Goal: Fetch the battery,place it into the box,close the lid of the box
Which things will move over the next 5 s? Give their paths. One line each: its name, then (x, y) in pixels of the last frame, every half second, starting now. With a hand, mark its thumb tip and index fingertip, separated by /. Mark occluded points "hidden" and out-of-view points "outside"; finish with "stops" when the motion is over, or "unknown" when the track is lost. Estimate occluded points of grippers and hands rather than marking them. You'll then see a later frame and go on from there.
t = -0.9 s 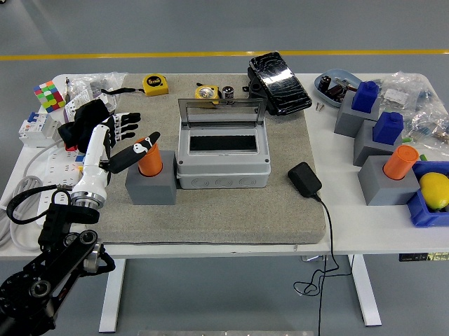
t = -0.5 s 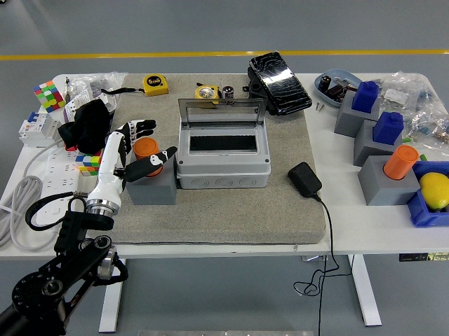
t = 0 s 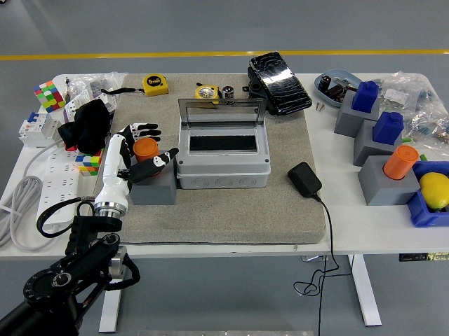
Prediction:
orange cylindrical battery: (148, 157) (148, 157) (148, 159) (168, 131) (207, 132) (231, 135) (234, 142) stops
transparent box lid: (222, 112) (222, 112) (222, 112) (222, 112) (222, 112) (222, 112) (222, 112) (222, 112) (222, 112) (223, 117) (223, 127)
black and white robot hand: (177, 150)/(156, 126) (174, 145)/(159, 128) (171, 136)/(163, 144) (199, 112)/(191, 123) (230, 133)/(227, 124) (253, 144)/(254, 121) (261, 144)/(266, 113) (264, 123)/(268, 87) (258, 125)/(249, 84) (263, 143)/(249, 100) (263, 161)/(253, 120)
human hand on the left: outside outside outside outside outside outside (82, 13)/(73, 19) (103, 30)/(92, 35) (109, 36)/(98, 41) stops
human hand on the right: outside outside outside outside outside outside (173, 35)/(179, 45) (209, 82)/(215, 93) (212, 97)/(218, 110) (206, 100)/(213, 108) (209, 111)/(217, 115)

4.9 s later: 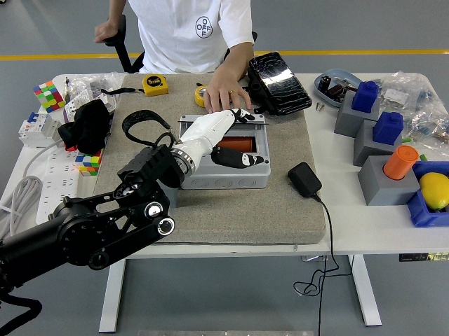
transparent box lid: (223, 124) (224, 137) stops
black and white robot hand: (263, 160)/(253, 118) (263, 169)/(253, 129) (239, 106)/(215, 66) (128, 75)/(102, 57) (110, 78)/(86, 63) (96, 81)/(74, 67) (98, 81)/(77, 68) stops
human hand on the right: (209, 111)/(217, 114) (208, 112)/(218, 116) (123, 2)/(133, 0) outside outside outside outside outside outside outside outside

